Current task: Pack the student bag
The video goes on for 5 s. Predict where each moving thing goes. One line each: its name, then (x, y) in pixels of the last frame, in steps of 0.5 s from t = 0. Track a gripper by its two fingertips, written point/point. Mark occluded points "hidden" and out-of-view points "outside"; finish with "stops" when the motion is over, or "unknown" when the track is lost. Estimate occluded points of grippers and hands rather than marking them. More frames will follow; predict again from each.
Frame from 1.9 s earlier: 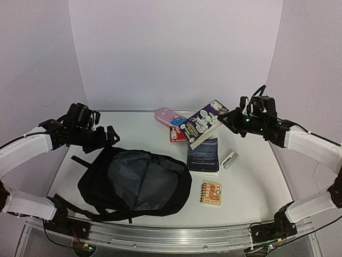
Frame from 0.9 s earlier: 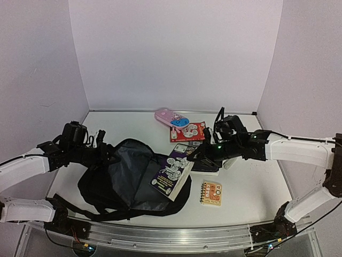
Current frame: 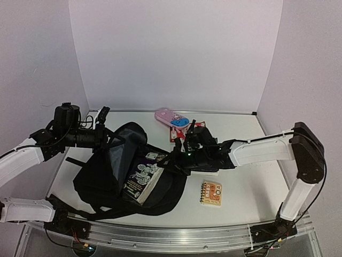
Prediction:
purple paperback book: (145, 177) (130, 175) (119, 176) (119, 175) (123, 171) stops
red paperback book: (189, 132) (189, 132) (189, 132) (189, 132) (189, 132) (189, 132) (189, 132) (189, 132) (188, 132) (194, 132) (211, 136)
pink and blue pencil case: (172, 119) (172, 119) (172, 119) (172, 119) (172, 119) (172, 119) (172, 119) (171, 119) (170, 118) (176, 120) (180, 122)
robot's left gripper: (124, 141)/(124, 140) (127, 141)/(127, 141) (132, 141)/(132, 141) (128, 141)/(128, 141) (113, 155)/(113, 155) (110, 160)/(111, 160) (111, 161)/(111, 161) (110, 162)/(110, 162) (110, 164)/(110, 163) (110, 163)/(110, 163) (110, 157)/(110, 157)
robot's right gripper: (159, 165)/(162, 167) (144, 165)/(146, 166) (131, 166)/(133, 167) (132, 164)/(145, 169) (165, 139)/(183, 147) (202, 127)/(213, 132) (202, 129)/(211, 133) (201, 131)/(208, 135) (201, 132)/(204, 135) (209, 131)/(211, 133) (227, 132)/(229, 133)

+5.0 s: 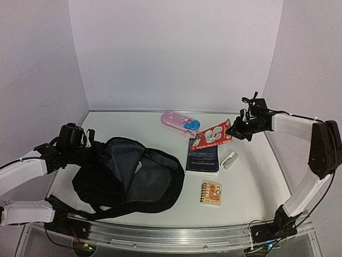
red paperback book: (212, 136) (216, 126) (186, 150) (159, 162) (139, 159) (122, 159) (123, 165) (128, 171) (125, 171) (121, 170) (118, 168)
black backpack: (128, 177) (128, 175) (128, 172) (128, 171) (126, 170) (125, 169) (124, 169) (124, 168) (124, 170) (124, 172) (124, 174)
robot's left gripper: (110, 156)/(110, 156) (114, 149)/(114, 149) (116, 138)/(116, 138) (118, 136)/(118, 136) (119, 136)/(119, 136) (121, 136)/(121, 136) (121, 134)/(121, 134) (120, 133)/(120, 133) (122, 135)/(122, 135) (121, 134)/(121, 134) (106, 147)/(106, 147)
robot's right gripper: (228, 132)/(230, 133) (238, 121)/(239, 123) (202, 146)/(204, 147) (178, 155)/(180, 156) (156, 153)/(158, 154) (137, 157)/(139, 158) (136, 156)/(138, 157) (145, 170)/(147, 171) (135, 166)/(137, 167) (130, 166)/(136, 169) (154, 143)/(170, 148)

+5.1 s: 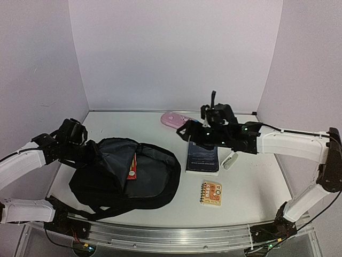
dark blue paperback book: (203, 157) (203, 157) (202, 156) (202, 152) (203, 146) (202, 139) (170, 116) (164, 126) (158, 135) (158, 130) (155, 123)
robot's left gripper: (100, 158)/(100, 158) (91, 165)/(100, 159) (83, 153)/(97, 142) (90, 150)/(106, 140) (110, 131)/(123, 121) (145, 129)/(155, 117) (155, 129)/(162, 112) (155, 125)/(156, 120) (144, 130)/(145, 128) (140, 128)/(141, 127) (140, 119)/(140, 118)
robot's right gripper: (179, 132)/(195, 139) (208, 163)/(223, 168) (208, 169)/(219, 173) (210, 167)/(211, 167) (214, 149)/(215, 150) (207, 123)/(209, 124) (179, 108)/(180, 109) (174, 112)/(174, 114) (181, 121)/(193, 134) (170, 123)/(181, 132) (160, 121)/(164, 131)

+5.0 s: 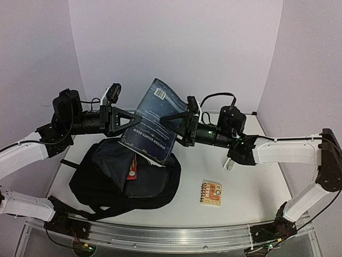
dark blue paperback book: (155, 123) (152, 118) (147, 131) (149, 153) (152, 164) (152, 160) (174, 138) (182, 135) (185, 136) (169, 142) (154, 147)
black backpack: (125, 174) (125, 174) (125, 174) (125, 174) (125, 174) (125, 174) (125, 174) (125, 174) (124, 174) (122, 169) (121, 166)
robot's left gripper: (140, 120)/(140, 118) (138, 115)/(138, 114) (129, 119)/(130, 118) (135, 148)/(135, 147) (137, 153)/(137, 153) (136, 152)/(135, 152) (122, 132)/(131, 130) (82, 143)/(100, 134) (94, 161)/(104, 153) (103, 139)/(103, 139) (105, 125)/(106, 124)
robot's right gripper: (161, 121)/(165, 131) (156, 115)/(156, 126) (177, 115)/(186, 122) (182, 121)/(191, 120) (168, 135)/(171, 132) (170, 154)/(170, 152) (183, 137)/(185, 137) (202, 129)/(204, 130) (198, 133)/(200, 134) (187, 139)/(189, 141) (165, 136)/(166, 138)

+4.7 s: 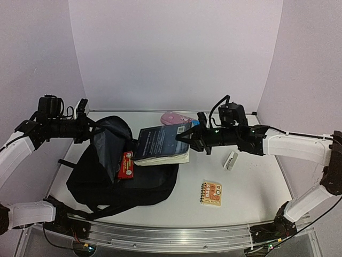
dark blue paperback book: (163, 145) (148, 149) (143, 159) (127, 161) (109, 162) (111, 168) stops
robot's left gripper: (104, 128)/(104, 128) (106, 123)/(106, 123) (105, 122)/(105, 122) (107, 123)/(107, 123) (109, 123)/(109, 123) (107, 125)/(107, 125) (104, 124)/(104, 124) (105, 126)/(105, 126) stops
robot's right gripper: (178, 139)/(179, 141) (161, 140)/(163, 143) (158, 155)/(159, 157) (139, 153)/(141, 155) (117, 159)/(122, 163) (125, 146)/(140, 152) (179, 114)/(196, 120) (191, 132)/(201, 133) (189, 133)/(197, 133) (189, 135)/(196, 135) (192, 136)/(193, 136)

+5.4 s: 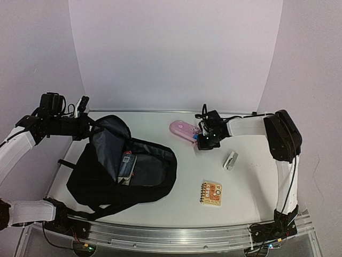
pink and blue pencil case: (189, 132) (195, 150) (195, 150) (195, 149) (191, 149) (188, 145) (179, 119) (159, 127) (154, 131) (151, 126) (149, 112)
robot's left gripper: (103, 128)/(103, 128) (100, 143)/(100, 143) (87, 160)/(91, 156) (77, 159)/(89, 146) (76, 154)/(89, 141) (90, 143)/(100, 131) (114, 126)/(123, 117) (126, 126)/(134, 116) (133, 121)/(134, 116) (128, 117)/(129, 113) (124, 105)/(124, 100)
robot's right gripper: (200, 147)/(201, 147) (190, 157)/(205, 157) (200, 147)/(218, 148) (202, 154)/(214, 156) (202, 154)/(208, 156) (204, 149)/(206, 150) (199, 124)/(200, 125) (179, 131)/(180, 132) (177, 137)/(178, 137) (179, 125)/(190, 131) (178, 115)/(184, 127)

